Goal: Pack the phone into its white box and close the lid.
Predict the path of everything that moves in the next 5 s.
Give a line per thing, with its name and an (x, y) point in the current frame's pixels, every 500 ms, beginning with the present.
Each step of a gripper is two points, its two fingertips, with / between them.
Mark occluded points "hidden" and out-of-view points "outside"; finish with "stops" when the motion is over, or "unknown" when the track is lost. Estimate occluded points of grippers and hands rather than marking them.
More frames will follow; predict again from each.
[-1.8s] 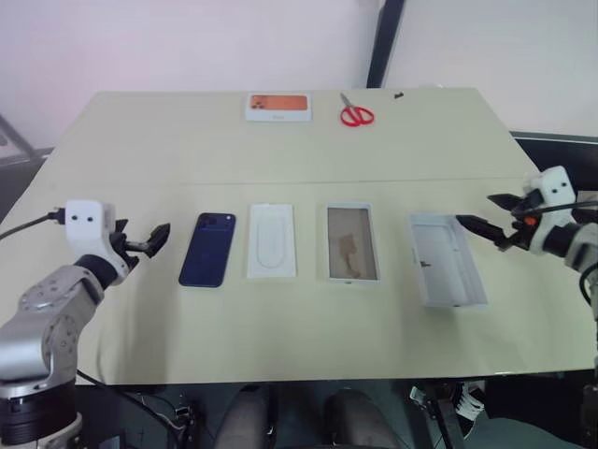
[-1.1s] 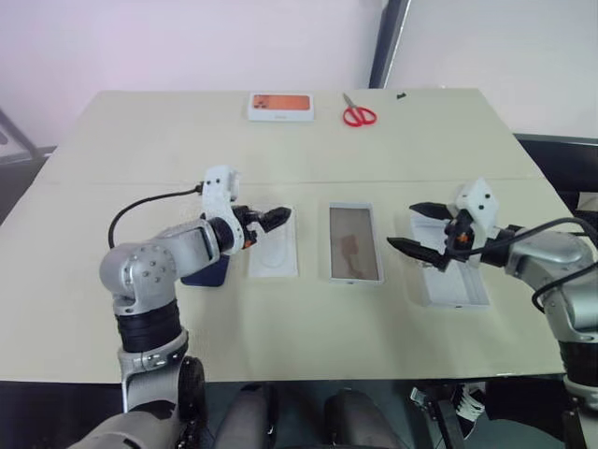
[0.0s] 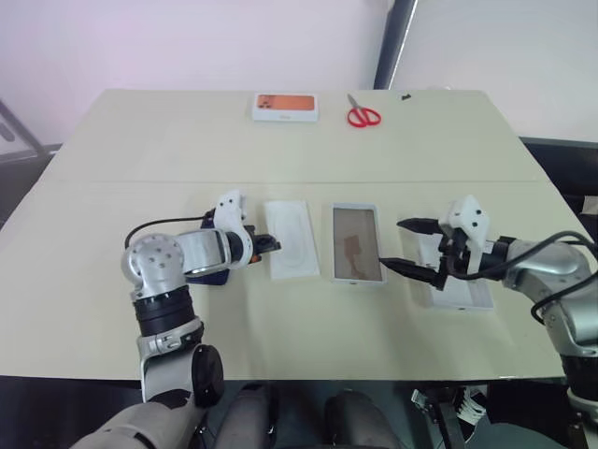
white paper insert tray: (292, 239) (307, 235) (326, 232) (346, 229) (352, 234) (356, 240) stops
left gripper: (280, 244)/(278, 248) (295, 236)/(292, 239) (314, 227)/(311, 231) (333, 219)/(330, 224) (339, 223)/(335, 228) (326, 209)/(314, 220) (290, 162)/(259, 187) (278, 225)/(255, 220) (267, 289)/(250, 254) (269, 286)/(249, 252) (270, 284)/(250, 251)
right gripper: (378, 259)/(396, 224) (385, 260)/(404, 224) (394, 259)/(414, 224) (403, 258)/(423, 224) (402, 259)/(423, 225) (394, 256)/(410, 228) (376, 248)/(383, 233) (363, 237)/(367, 227) (351, 225)/(351, 222) (348, 232)/(349, 229) (345, 250)/(346, 247)

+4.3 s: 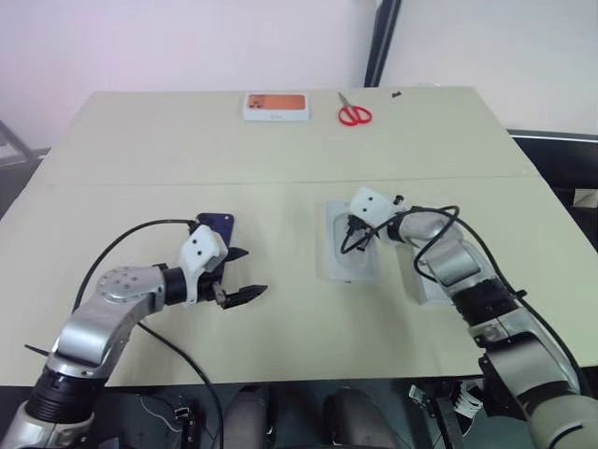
dark blue phone: (207, 250) (207, 250) (207, 250) (207, 250) (207, 250) (209, 250) (216, 249) stops
left gripper: (268, 286)/(249, 253) (270, 285)/(251, 251) (267, 282)/(247, 251) (212, 243)/(181, 236) (207, 237)/(177, 241) (219, 241)/(191, 252) (223, 239)/(198, 252) (227, 236)/(204, 251) (227, 237)/(205, 252) (243, 251)/(217, 262) (233, 247)/(214, 257)
right gripper: (349, 224)/(349, 221) (346, 244)/(347, 241) (344, 257)/(345, 254) (293, 242)/(294, 239) (262, 247)/(262, 244) (246, 255)/(246, 251) (243, 257)/(243, 253) (241, 258)/(241, 254) (243, 258)/(243, 254) (242, 259)/(242, 255) (247, 263)/(247, 259)

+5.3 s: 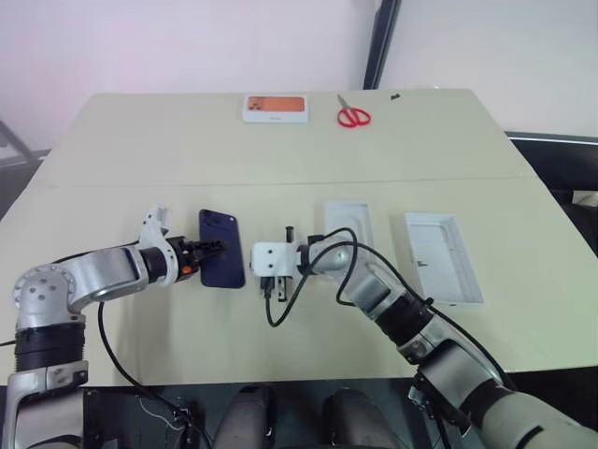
dark blue phone: (221, 249) (228, 238) (296, 209) (344, 223) (352, 236) (353, 238) (355, 240) (357, 241) (362, 245) (373, 256) (378, 260)
white box base: (353, 243) (353, 243) (353, 243) (353, 243) (353, 243) (353, 243) (353, 243) (356, 244) (363, 247) (374, 258) (378, 263)
left gripper: (227, 245)/(213, 254) (225, 238)/(219, 243) (291, 208)/(287, 213) (340, 219)/(335, 224) (356, 223)/(337, 236) (342, 222)/(322, 233) (310, 227)/(303, 228) (313, 240)/(311, 237) (336, 256)/(334, 253) (347, 264)/(345, 261) (354, 261)/(352, 258)
right gripper: (249, 265)/(249, 261) (263, 258)/(264, 256) (321, 239)/(322, 236) (370, 238)/(371, 235) (380, 239)/(381, 237) (382, 235)/(383, 233) (386, 232)/(387, 229) (388, 238)/(389, 235) (389, 255)/(389, 251) (401, 266)/(403, 255) (407, 270)/(410, 248)

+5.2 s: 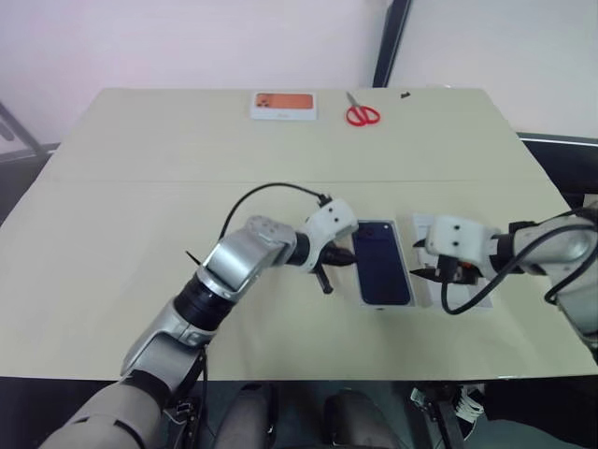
white box lid with blue phone picture: (447, 260) (447, 260) (450, 259) (456, 257) (449, 247) (448, 245) (428, 206) (342, 217) (332, 238) (359, 252) (374, 257)
left gripper: (357, 260)/(355, 257) (338, 210)/(336, 207) (320, 218)/(319, 215) (307, 264)/(306, 261) (311, 262)/(310, 259) (313, 259)/(312, 257) (304, 245)/(302, 242) (291, 230)/(289, 227) (302, 234)/(300, 231) (331, 238)/(329, 236) (329, 253)/(327, 250)
right gripper: (409, 272)/(413, 245) (411, 266)/(422, 230) (416, 259)/(427, 237) (423, 255)/(428, 253) (418, 253)/(423, 251) (414, 254)/(418, 252) (402, 210)/(405, 209) (329, 218)/(332, 219) (327, 219)/(331, 222) (370, 218)/(390, 214) (403, 229)/(417, 220)

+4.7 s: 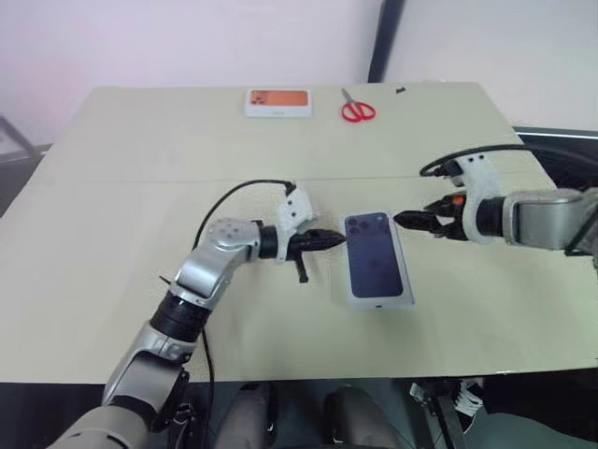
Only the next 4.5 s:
white box lid with blue phone picture: (374, 257) (374, 257) (374, 257) (377, 257) (382, 257) (385, 259) stops
left gripper: (347, 239)/(345, 237) (318, 262)/(316, 259) (333, 267)/(331, 264) (346, 268)/(344, 265) (350, 261)/(349, 258) (353, 256)/(351, 254) (338, 251)/(336, 248) (365, 229)/(363, 226) (370, 238)/(368, 235) (268, 181)/(266, 179)
right gripper: (393, 218)/(423, 209) (409, 237)/(413, 228) (405, 246)/(407, 242) (405, 252)/(406, 249) (408, 250)/(409, 247) (410, 254)/(411, 251) (417, 247)/(418, 244) (408, 278)/(409, 275) (404, 295)/(405, 292) (410, 209)/(411, 206)

